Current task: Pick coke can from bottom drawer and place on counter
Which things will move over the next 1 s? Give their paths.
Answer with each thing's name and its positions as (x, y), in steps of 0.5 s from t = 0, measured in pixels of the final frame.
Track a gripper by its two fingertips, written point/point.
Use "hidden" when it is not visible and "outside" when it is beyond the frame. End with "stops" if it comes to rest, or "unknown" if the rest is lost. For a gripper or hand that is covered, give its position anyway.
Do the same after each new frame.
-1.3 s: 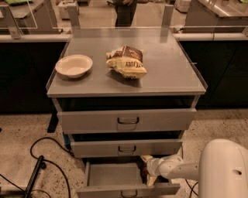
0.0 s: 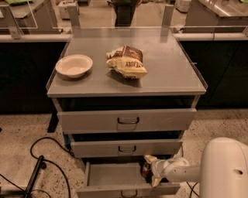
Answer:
robot gripper: (145, 156)/(153, 187) (155, 155)/(165, 189) (154, 155)/(164, 189)

